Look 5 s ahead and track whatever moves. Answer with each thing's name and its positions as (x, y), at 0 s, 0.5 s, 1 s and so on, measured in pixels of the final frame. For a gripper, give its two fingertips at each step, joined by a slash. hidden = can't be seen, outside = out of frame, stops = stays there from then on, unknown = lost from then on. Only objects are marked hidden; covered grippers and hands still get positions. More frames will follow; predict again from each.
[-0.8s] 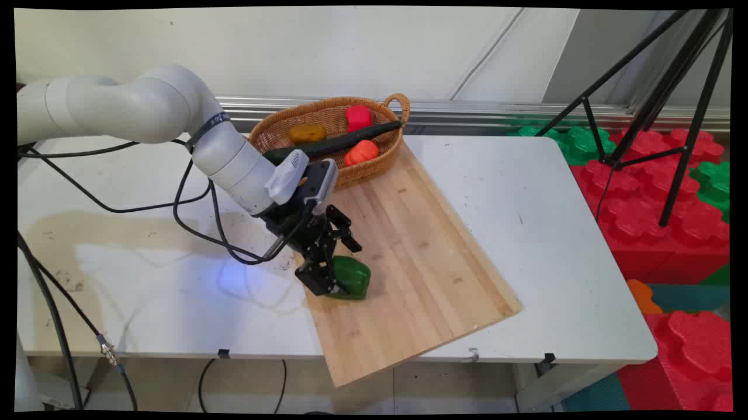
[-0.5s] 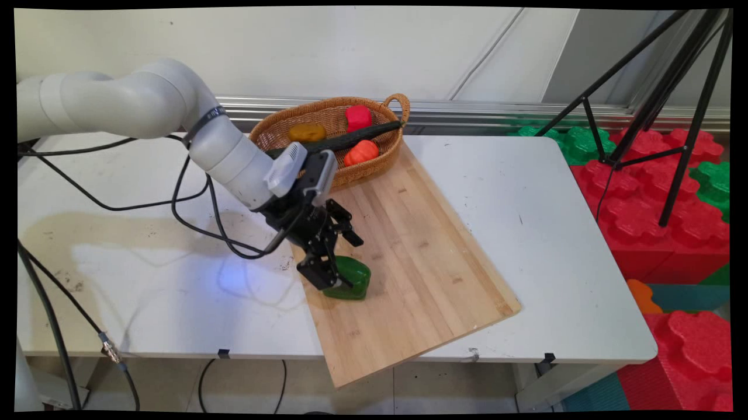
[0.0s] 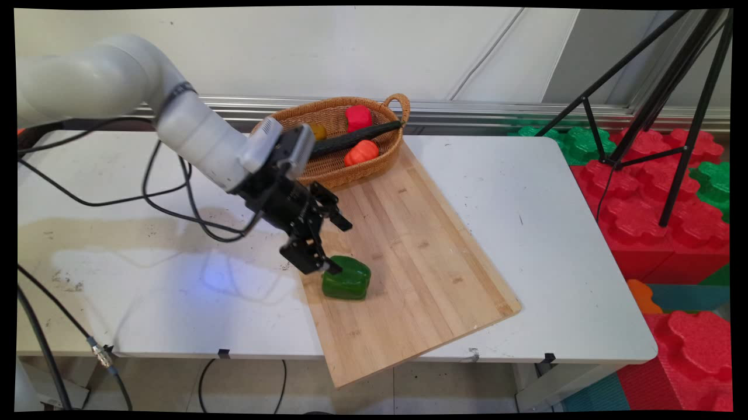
black two-finger gripper: (339, 271)/(349, 228) (313, 247)/(324, 202) (277, 226)/(292, 182) (269, 203)/(282, 160) (272, 180)/(280, 138) (282, 155)/(286, 117) (299, 140)/(298, 105) (315, 140)/(312, 107) (325, 146)/(324, 117) (332, 154)/(333, 130) (333, 156)/(335, 138)

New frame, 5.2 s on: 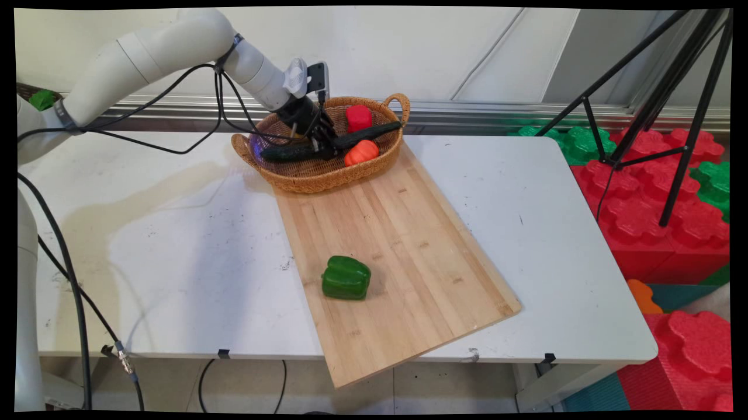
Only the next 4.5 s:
long dark green cucumber: (328, 145) (326, 139) (320, 124) (314, 109) (307, 96) (303, 107) (316, 140) (336, 167) (351, 189) (362, 208)
black two-finger gripper: (332, 155)/(334, 140) (329, 149)/(332, 133) (323, 134)/(327, 120) (316, 119)/(322, 106) (310, 107)/(317, 96) (307, 120)/(314, 109) (321, 154)/(328, 141) (341, 181)/(348, 168) (355, 203)/(362, 191) (366, 220)/(374, 209)

